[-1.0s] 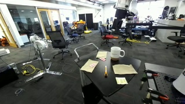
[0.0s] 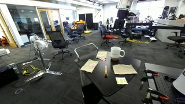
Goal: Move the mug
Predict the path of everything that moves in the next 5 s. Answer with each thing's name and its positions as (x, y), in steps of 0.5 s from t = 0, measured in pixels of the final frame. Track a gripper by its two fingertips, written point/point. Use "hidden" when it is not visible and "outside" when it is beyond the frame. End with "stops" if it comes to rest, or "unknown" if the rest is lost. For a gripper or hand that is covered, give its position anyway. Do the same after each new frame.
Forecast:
gripper: (119, 33)/(115, 34) (124, 34)/(119, 36) (126, 36)/(121, 37) (125, 38)/(119, 40) (124, 41)/(119, 43) (124, 43)/(119, 45) (123, 45)/(118, 47) (122, 47)/(117, 49) (121, 49)/(116, 51) (118, 50)/(117, 51) (117, 51)/(117, 51)

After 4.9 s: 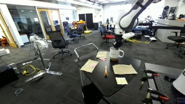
white mug with cork base: (116, 54) (117, 55) (123, 56) (126, 53) (127, 52) (127, 53) (128, 55) stops
gripper: (117, 51)/(117, 51) (119, 53)/(118, 53) (125, 53)/(124, 54) (129, 51)/(128, 51) (130, 50)/(129, 50) (131, 51)/(130, 51) (131, 52)/(131, 52) (133, 52)/(129, 53) (134, 49)/(127, 51) (137, 44)/(129, 47) (130, 38)/(124, 39)

